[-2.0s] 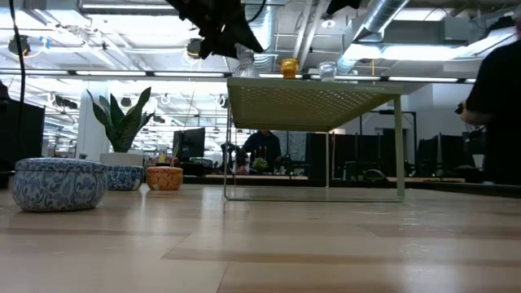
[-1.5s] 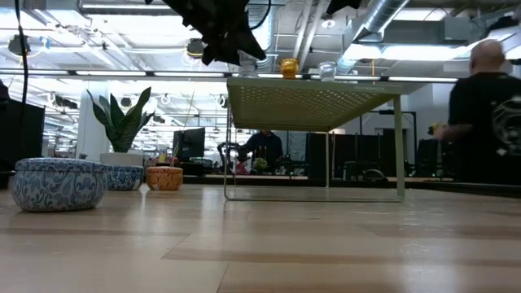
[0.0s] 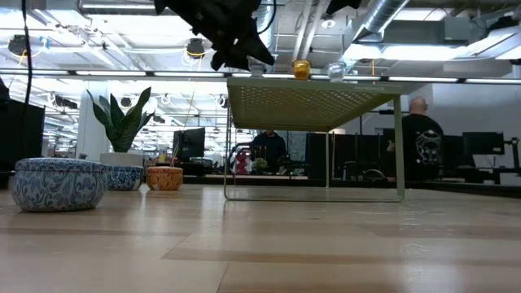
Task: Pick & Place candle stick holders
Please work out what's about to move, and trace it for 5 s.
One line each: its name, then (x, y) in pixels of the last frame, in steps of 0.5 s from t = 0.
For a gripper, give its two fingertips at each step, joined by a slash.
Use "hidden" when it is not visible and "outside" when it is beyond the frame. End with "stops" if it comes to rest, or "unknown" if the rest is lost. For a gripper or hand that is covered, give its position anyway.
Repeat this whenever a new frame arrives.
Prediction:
dark blue patterned tin: (122, 177) (122, 177) (122, 177) (122, 177) (122, 177) (122, 177) (121, 176) (121, 175) (120, 177) (120, 178) (129, 164)
robot's left gripper: (266, 72)/(273, 64) (267, 71)/(275, 62) (268, 70)/(276, 61) (233, 37)/(240, 18) (149, 106)/(154, 94) (135, 134)/(139, 127) (136, 153)/(140, 149) (131, 164)/(135, 162) (129, 171)/(131, 172) (129, 180)/(131, 183) (133, 177)/(138, 176)

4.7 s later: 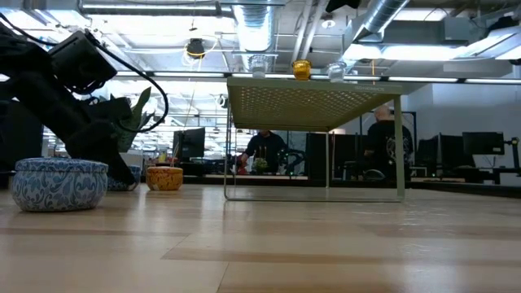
dark blue patterned tin: (120, 178) (135, 155) (158, 114) (193, 87) (228, 60) (245, 55) (248, 64) (249, 68) (251, 68) (253, 67) (256, 67)
robot's left gripper: (129, 180)/(132, 182) (146, 163)/(153, 159) (170, 124)/(176, 110) (205, 41)/(208, 11) (242, 51)/(250, 25) (265, 68)/(278, 47) (259, 73)/(273, 58) (262, 80)/(275, 68) (262, 79)/(277, 66) (237, 46)/(244, 23) (212, 47)/(212, 44)

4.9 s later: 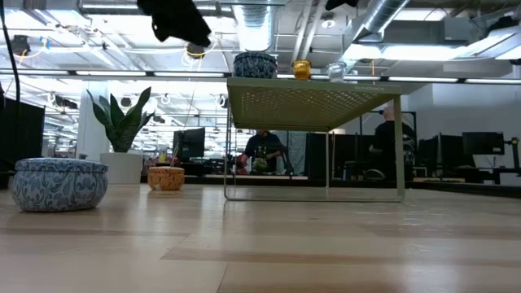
dark blue patterned tin: (255, 67) (260, 68) (274, 71) (277, 72) (277, 72) (278, 72) (280, 72) (282, 72) (297, 70) (312, 69) (329, 69)
robot's left gripper: (210, 44)/(210, 34) (233, 66)/(233, 66) (260, 61)/(260, 61) outside outside outside stops
robot's right gripper: outside/(328, 9) outside/(327, 6) outside outside (259, 19)/(249, 39) (260, 43)/(253, 60) (264, 50)/(256, 65) (273, 63)/(265, 78) (300, 69)/(290, 85) (296, 63)/(285, 79) (310, 69)/(300, 80)

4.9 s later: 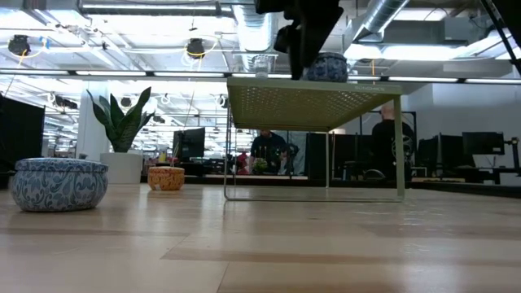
dark blue patterned tin: (325, 68) (345, 70) (350, 72) stops
robot's right gripper: (304, 68)/(294, 80) (320, 73)/(313, 80) (322, 78)/(317, 82) (326, 28)/(323, 34) (335, 31)/(335, 32) (337, 55)/(337, 55) (342, 46)/(342, 46) (334, 58)/(334, 58) (316, 20)/(316, 20) (302, 18)/(302, 18) (318, 64)/(318, 64)

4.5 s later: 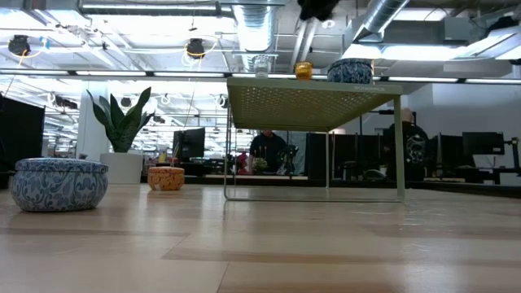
robot's left gripper: outside outside outside outside outside outside outside (172, 54)/(180, 40) (174, 109)/(181, 101) (178, 139)/(183, 135) (176, 165)/(182, 165)
robot's right gripper: (302, 18)/(302, 18) (318, 64)/(318, 64) (311, 52)/(311, 52) (354, 57)/(354, 57) (361, 81)/(361, 81) (347, 78)/(347, 78) (339, 61)/(339, 61) (351, 10)/(351, 10) (364, 7)/(364, 7) (371, 14)/(371, 14) (372, 15)/(372, 15)

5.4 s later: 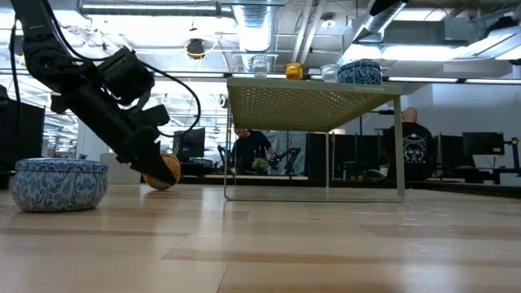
orange patterned tin: (162, 172) (165, 178) (165, 179) (165, 179) (168, 171) (177, 138) (199, 56) (239, 29) (268, 33) (277, 34) (278, 44)
robot's left gripper: (170, 183)/(174, 184) (179, 164)/(183, 161) (176, 169)/(182, 164) (170, 186)/(174, 183) (173, 180)/(177, 178) (182, 146)/(188, 137) (207, 62)/(208, 40) (248, 34)/(251, 6) (280, 38)/(289, 12) (280, 43)/(300, 17) (275, 51)/(301, 28)
robot's right gripper: (372, 15)/(372, 15) (372, 15)/(372, 15) (372, 17)/(372, 17) (372, 18)/(372, 18) (373, 19)/(373, 19) (375, 20)/(375, 20) (375, 20)/(375, 20) (375, 20)/(375, 20) (382, 23)/(382, 23) stops

